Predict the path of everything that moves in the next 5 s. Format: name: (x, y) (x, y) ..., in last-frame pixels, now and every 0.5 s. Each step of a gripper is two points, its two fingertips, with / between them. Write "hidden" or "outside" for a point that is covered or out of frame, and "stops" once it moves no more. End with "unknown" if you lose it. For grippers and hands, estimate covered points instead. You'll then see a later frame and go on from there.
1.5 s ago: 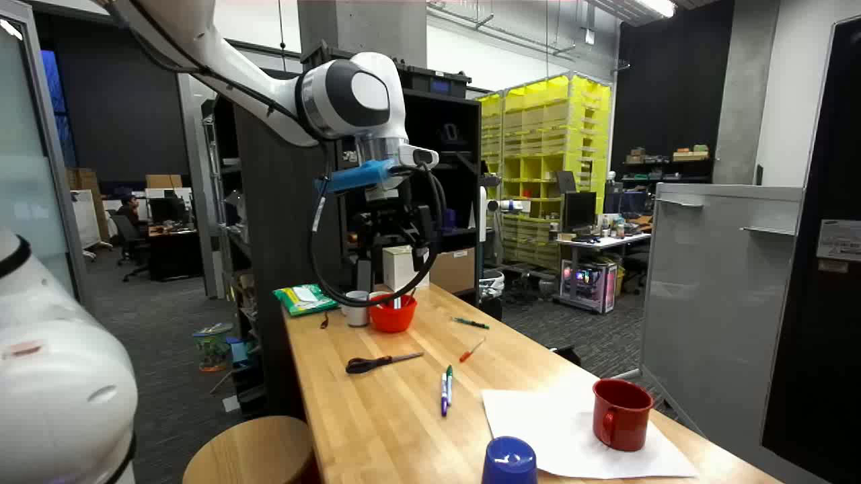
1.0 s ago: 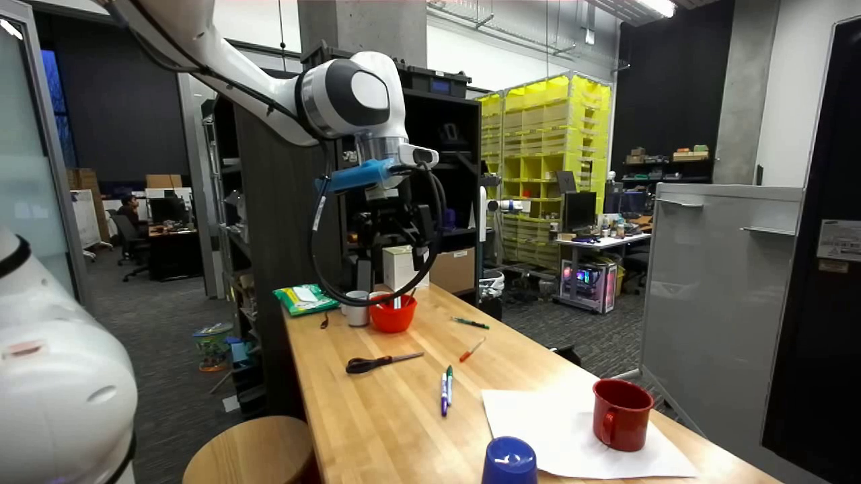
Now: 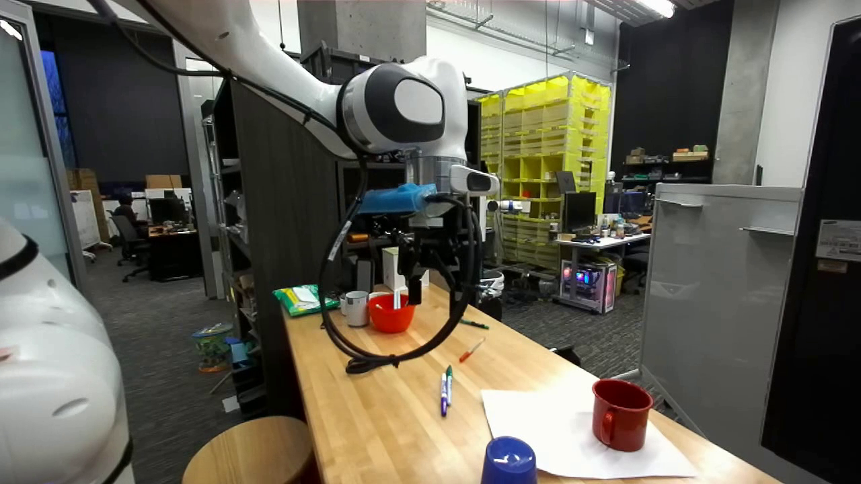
blue plastic cup: (510, 476) (510, 476) (510, 476) (510, 476) (510, 476) (510, 476) (510, 476) (509, 475) (503, 456) (476, 422) (446, 386)
gripper: (456, 317)/(417, 306) (496, 355)/(453, 338) (510, 405)/(467, 378) (510, 412)/(467, 383) (508, 450)/(465, 416) (524, 473)/(478, 435) outside/(485, 449) outside/(490, 462) (523, 472)/(484, 446) (503, 377)/(466, 367) (466, 331)/(432, 327)

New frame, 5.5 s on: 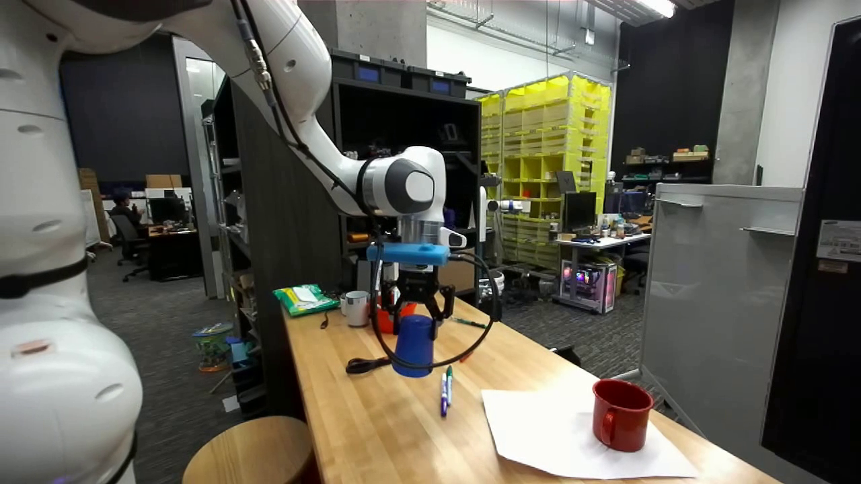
blue plastic cup: (414, 347) (407, 361) (399, 376) stops
gripper: (433, 341)/(400, 336) (417, 350)/(384, 345) (415, 367)/(383, 364) (423, 367)/(381, 366) (428, 356)/(386, 358) (422, 348)/(377, 353) (420, 348)/(375, 353) (431, 345)/(386, 347) (431, 352)/(391, 350) (431, 352)/(392, 350) (425, 357)/(388, 351)

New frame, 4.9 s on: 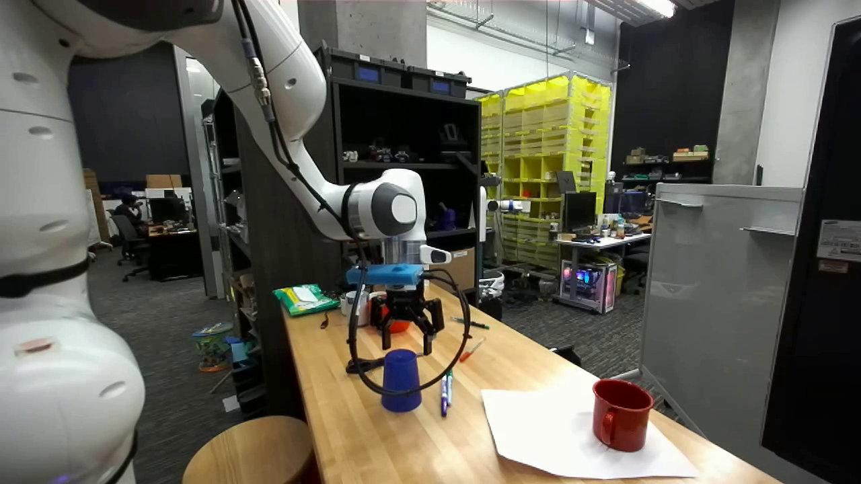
blue plastic cup: (401, 380) (401, 380) (400, 380) (404, 371) (409, 361) (412, 356) (414, 353) (408, 353) (405, 364) stops
gripper: (427, 355)/(389, 350) (418, 365)/(382, 358) (413, 375)/(379, 368) (410, 374)/(382, 368) (417, 358)/(390, 358) (427, 341)/(402, 347) (422, 346)/(398, 352) (415, 362)/(391, 366) (417, 381)/(389, 382) stops

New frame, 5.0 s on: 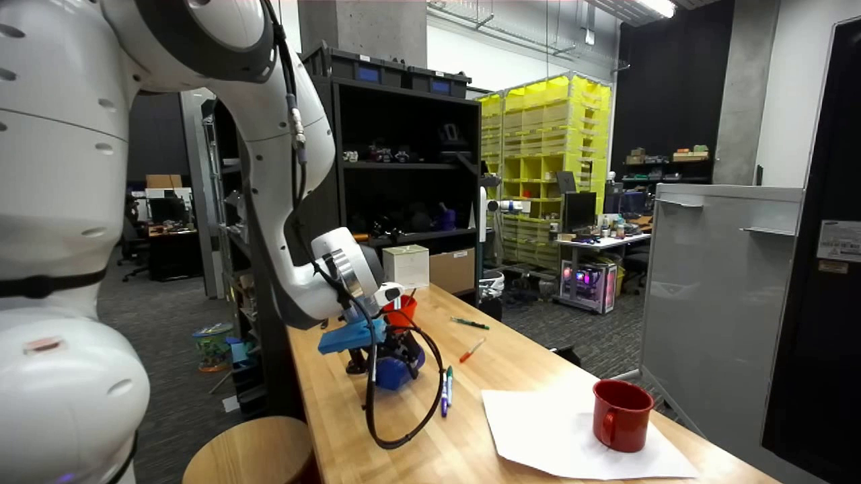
gripper: (416, 376)/(382, 382) (419, 352)/(383, 361) (425, 328)/(388, 334) (418, 320)/(386, 324) (423, 333)/(397, 338) (421, 332)/(397, 336) (423, 330)/(400, 334) (433, 340)/(405, 340) (439, 352)/(409, 346) (429, 357)/(399, 341) (423, 365)/(395, 343)

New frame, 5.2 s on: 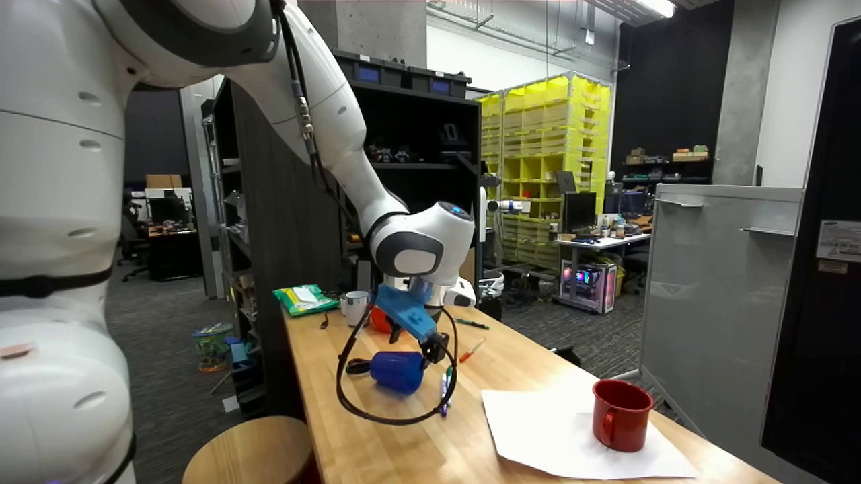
blue plastic cup: (398, 371) (400, 370) (405, 365) (415, 360) (402, 359) (384, 357) (386, 363) (389, 370) stops
gripper: (422, 368)/(394, 344) (417, 367)/(389, 342) (399, 369)/(387, 358) (400, 361)/(396, 359) (385, 350)/(382, 350) (367, 347)/(364, 346) (370, 360)/(367, 359) (377, 363)/(367, 363) (389, 360)/(357, 358) (402, 348)/(360, 348) (410, 332)/(371, 336)

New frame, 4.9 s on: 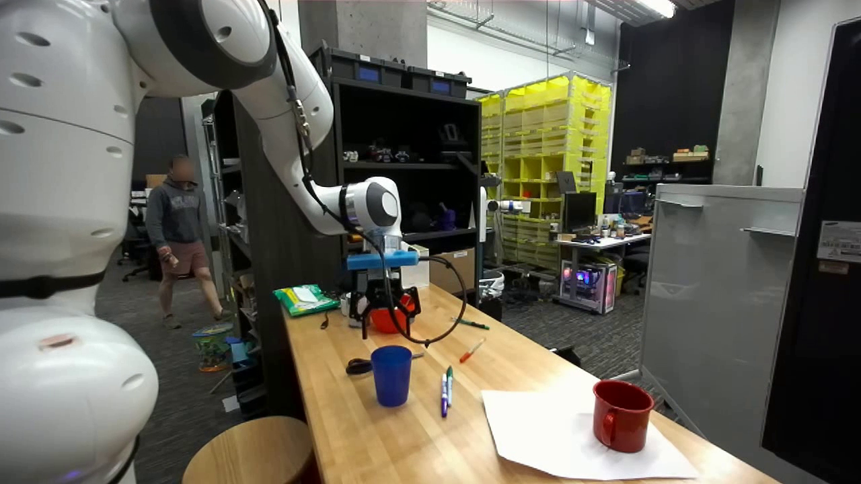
gripper: (408, 337)/(368, 339) (414, 323)/(377, 331) (412, 323)/(376, 334) (412, 322)/(376, 334) (413, 321)/(377, 332) (416, 301)/(383, 310) (421, 292)/(391, 300) (425, 296)/(396, 302) (426, 306)/(399, 312) (420, 311)/(409, 313) (420, 304)/(417, 305)

